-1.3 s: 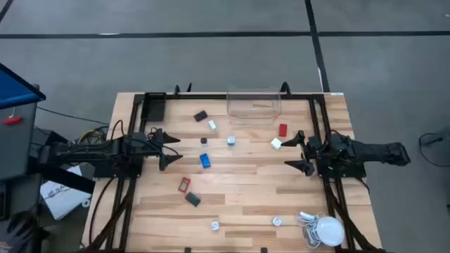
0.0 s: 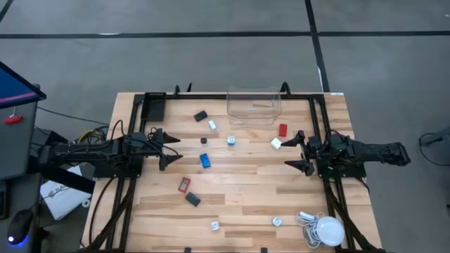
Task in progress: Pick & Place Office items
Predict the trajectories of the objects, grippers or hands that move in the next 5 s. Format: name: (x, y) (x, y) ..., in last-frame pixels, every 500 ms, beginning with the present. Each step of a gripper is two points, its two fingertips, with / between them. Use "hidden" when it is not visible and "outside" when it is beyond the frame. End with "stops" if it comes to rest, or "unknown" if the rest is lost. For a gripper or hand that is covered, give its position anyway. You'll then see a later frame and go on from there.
robot's left gripper: (181, 141)/(183, 156) (185, 141)/(183, 153) (190, 131)/(185, 138) (215, 143)/(215, 147) (220, 125)/(212, 137) (174, 103)/(164, 124) (177, 104)/(168, 125) (189, 102)/(179, 120) (182, 87)/(191, 96) (189, 101)/(197, 113) (196, 106)/(202, 115)
robot's right gripper: (284, 161)/(281, 145) (284, 161)/(281, 145) (286, 152)/(284, 136) (331, 118)/(319, 107) (337, 107)/(320, 98) (325, 81)/(316, 75) (332, 74)/(323, 66) (322, 66)/(313, 74) (346, 79)/(325, 69) (335, 89)/(323, 73) (342, 85)/(328, 73)

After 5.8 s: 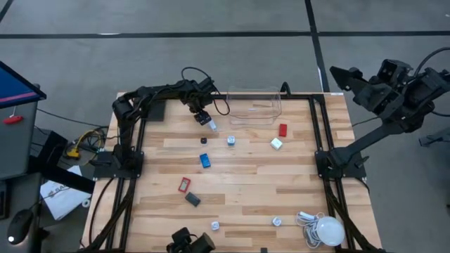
robot's left gripper: (198, 110)/(203, 119) (195, 116)/(200, 124) (197, 119)/(200, 123) (195, 112)/(199, 116) (170, 116)/(176, 118) (154, 116)/(160, 115) (151, 115)/(157, 115) (151, 114)/(158, 113) (151, 112)/(159, 110) (157, 111)/(165, 111) (176, 150)/(182, 154)
robot's right gripper: (345, 79)/(328, 69) (340, 82)/(325, 71) (340, 83)/(325, 71) (331, 88)/(317, 76) (337, 93)/(318, 82) (340, 91)/(319, 80) (336, 95)/(315, 83) (336, 96)/(316, 84) (338, 100)/(316, 87) stops

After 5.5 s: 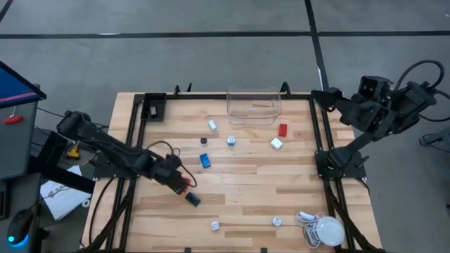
red eraser with grey label: (184, 185) hidden (184, 185) (184, 185) (184, 180) (183, 156) (171, 121) (157, 105) hidden (157, 107) (157, 108)
robot's left gripper: (175, 179)/(183, 184) (182, 178)/(191, 183) (182, 181)/(190, 185) (181, 181)/(189, 186) (183, 179)/(188, 181) (182, 151)/(187, 152) (173, 115)/(178, 114) (154, 92)/(160, 91) (152, 100)/(158, 99) (151, 104)/(157, 103) (151, 104)/(157, 103)
robot's right gripper: (331, 103)/(309, 93) (328, 105)/(307, 95) (329, 105)/(307, 95) (330, 104)/(308, 94) (330, 104)/(308, 94) (328, 99)/(308, 89) (324, 95)/(308, 86) (322, 92)/(307, 83) (319, 93)/(306, 84) stops

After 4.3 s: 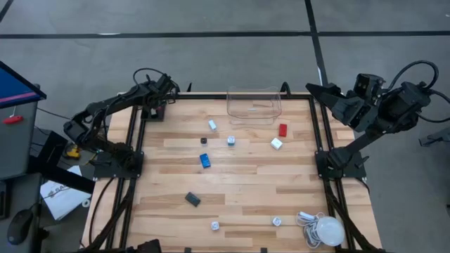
dark grey rectangular eraser: (193, 199) (193, 199) (193, 199) (193, 199) (193, 199) (193, 199) (193, 199) (193, 199) (193, 199) (193, 199) (197, 188)
robot's left gripper: (152, 102)/(158, 101) (151, 104)/(157, 103) (151, 104)/(157, 103) (151, 104)/(159, 102) (156, 103)/(164, 102) (205, 119)/(210, 122) (200, 164)/(201, 173) (200, 178)/(195, 193) (198, 193)/(191, 208) (195, 191)/(190, 204) (191, 190)/(190, 196)

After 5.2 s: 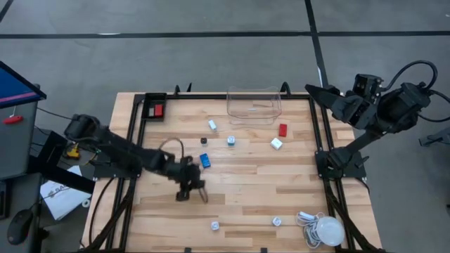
dark grey rectangular eraser: (198, 183) hidden hidden hidden hidden hidden hidden (159, 107) stops
robot's left gripper: (199, 179)/(199, 186) (233, 93)/(236, 94) (204, 49)/(210, 51) (167, 75)/(173, 78) (151, 102)/(158, 101) (156, 108)/(162, 107) (153, 106)/(159, 105) (152, 105)/(162, 103) (193, 111)/(197, 116) (207, 147)/(203, 160) (210, 155)/(201, 166)

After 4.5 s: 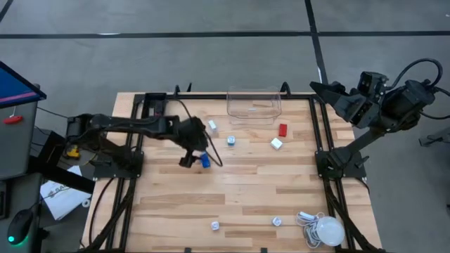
blue rectangular eraser: (205, 160) hidden hidden hidden hidden (206, 153) (208, 116) hidden (159, 102) (160, 104) (162, 105)
robot's left gripper: (207, 147)/(203, 160) (210, 155)/(201, 166) (211, 155)/(203, 165) (208, 156)/(201, 166) (206, 161)/(202, 167) (214, 156)/(212, 163) (200, 103)/(204, 107) (162, 92)/(168, 92) (155, 95)/(162, 94) (156, 101)/(160, 96) (156, 110)/(156, 103)

